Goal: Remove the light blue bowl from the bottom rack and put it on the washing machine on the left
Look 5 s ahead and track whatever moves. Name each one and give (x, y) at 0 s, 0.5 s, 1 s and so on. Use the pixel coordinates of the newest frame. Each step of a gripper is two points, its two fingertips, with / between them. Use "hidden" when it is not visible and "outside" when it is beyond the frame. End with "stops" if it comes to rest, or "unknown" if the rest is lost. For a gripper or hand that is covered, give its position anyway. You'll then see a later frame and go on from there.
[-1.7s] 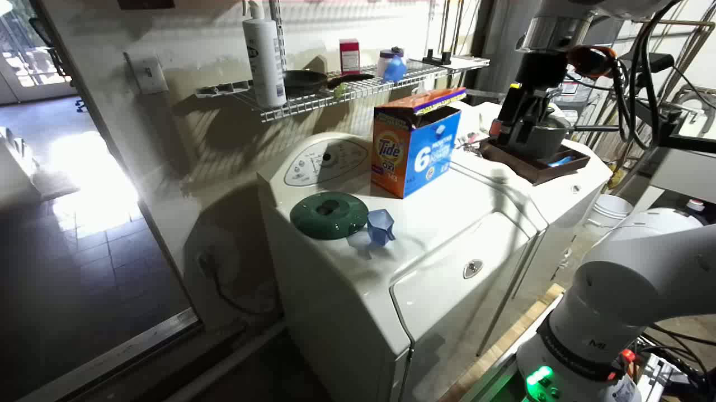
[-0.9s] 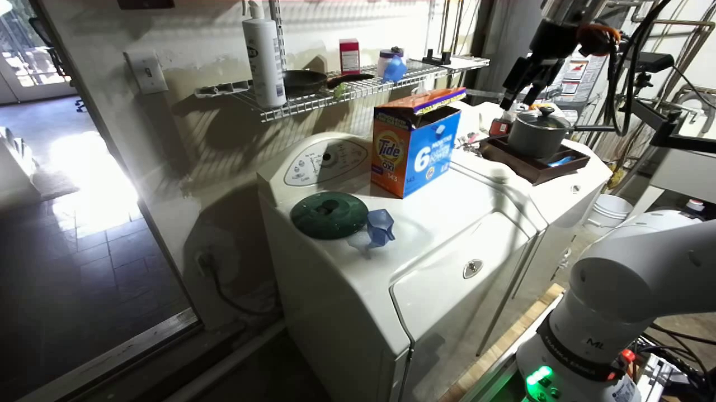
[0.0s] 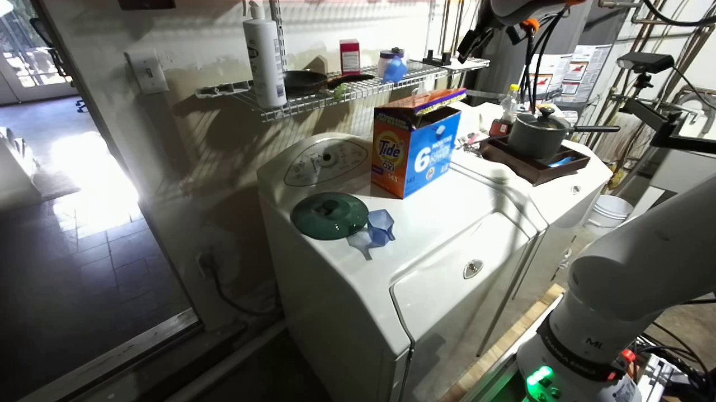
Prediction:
gripper: (483, 44)/(462, 59) (486, 41)/(464, 57) (486, 41)/(464, 57) (486, 41)/(464, 57) (486, 41)/(464, 57) (486, 41)/(464, 57) (494, 34)/(471, 51) (484, 34)/(461, 51) (456, 27)/(435, 44) (429, 35)/(407, 50) (416, 48)/(395, 61)

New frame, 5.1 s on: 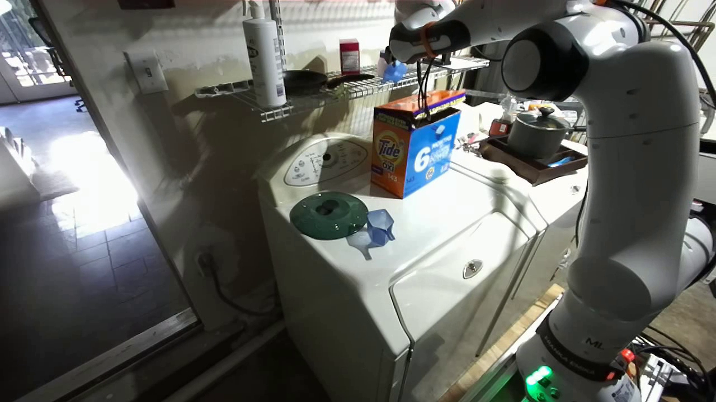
light blue scoop bowl: (395, 69) (395, 69) (395, 69) (398, 68) (402, 63) (412, 47) (413, 28) (407, 18) (398, 29) (390, 39) (370, 51)
gripper: (416, 49)/(394, 62) (413, 51)/(392, 62) (410, 53)/(400, 58) (407, 54)/(407, 54) (408, 46)/(407, 46) (414, 28)/(414, 28) (418, 9)/(418, 9) outside (411, 11)/(411, 11) (406, 21)/(406, 21) (382, 30)/(381, 30)

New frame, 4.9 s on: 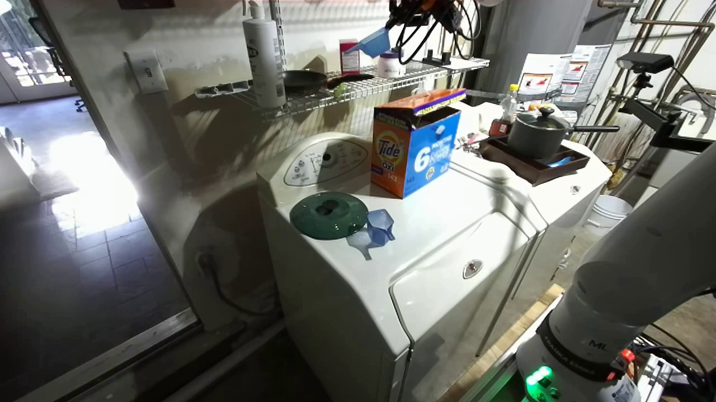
light blue scoop bowl: (373, 45) (351, 90) (362, 137) (378, 178) (403, 190) (411, 194) (412, 201) (413, 206) stops
gripper: (387, 27)/(387, 26) (364, 71)/(364, 71) (372, 124)/(372, 123) (385, 163)/(385, 163) (410, 175)/(410, 175) (421, 180)/(421, 180) (423, 186)/(422, 186) (427, 190)/(418, 186) (434, 181)/(411, 171) (442, 162)/(414, 156) (464, 129)/(433, 130)

